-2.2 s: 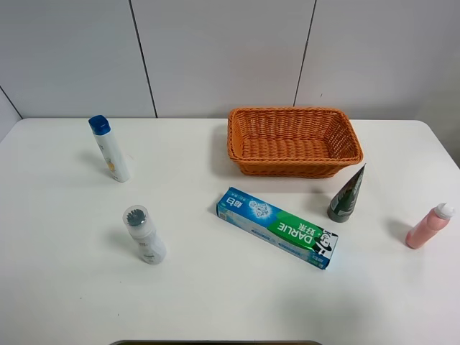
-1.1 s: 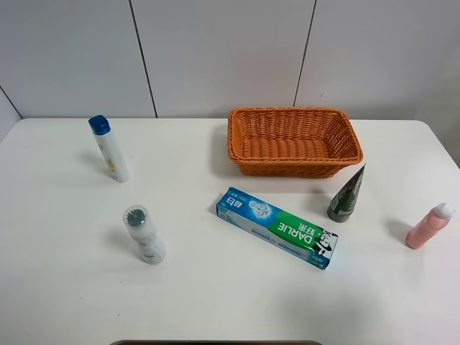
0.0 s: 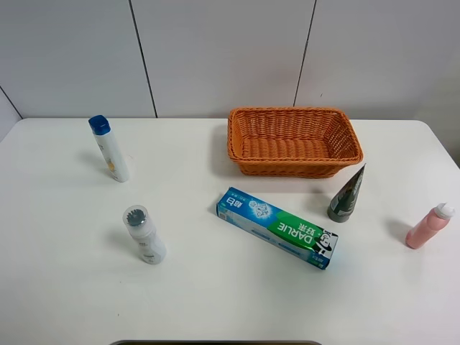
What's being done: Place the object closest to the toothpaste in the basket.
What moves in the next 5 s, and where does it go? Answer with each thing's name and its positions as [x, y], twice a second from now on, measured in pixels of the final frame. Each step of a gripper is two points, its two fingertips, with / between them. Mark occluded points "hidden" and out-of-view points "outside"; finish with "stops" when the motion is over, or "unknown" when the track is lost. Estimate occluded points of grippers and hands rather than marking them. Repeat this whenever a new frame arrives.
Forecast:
dark cleanser tube: [346, 197] [346, 197] [346, 197] [346, 197] [346, 197] [346, 197] [346, 197] [346, 197] [346, 197] [345, 192] [344, 182]
black robot gripper: outside outside [363, 149]/[421, 175] [339, 160]/[394, 184] [327, 172]/[379, 193] [325, 185]/[376, 203] [322, 193]/[370, 209] [330, 198]/[362, 207] [339, 201]/[354, 205] [338, 197]/[353, 200] [336, 186]/[352, 190]

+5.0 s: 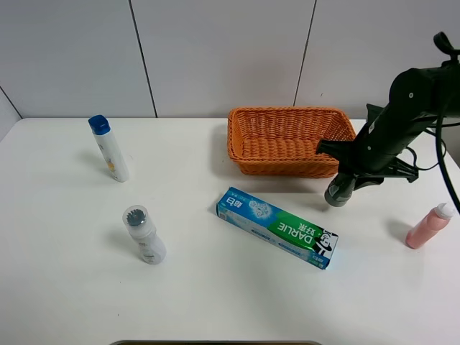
dark cleanser tube: [344, 182] [349, 147] [351, 108] [334, 86] [310, 102] [302, 115] [297, 125] [293, 136] [293, 136] [287, 142] [286, 143]
black robot gripper: [336, 186]/[352, 190] [340, 147]/[357, 153] [343, 106]/[359, 114] [326, 84]/[342, 91] [302, 104]/[316, 109] [294, 118]/[307, 122] [289, 129]/[302, 133] [285, 139]/[297, 143] [285, 139]/[297, 143] [278, 138]/[306, 142] [274, 135]/[312, 138]

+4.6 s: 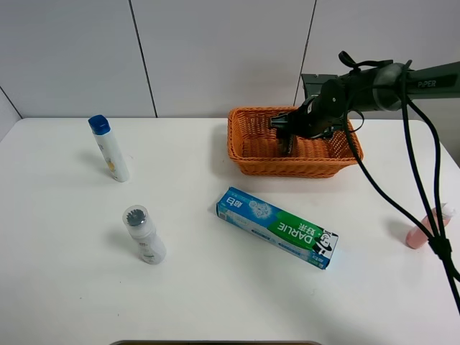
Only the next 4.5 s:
black robot gripper: [277, 138]/[307, 142] [273, 135]/[312, 137] [287, 97]/[333, 100] outside outside outside outside outside outside outside

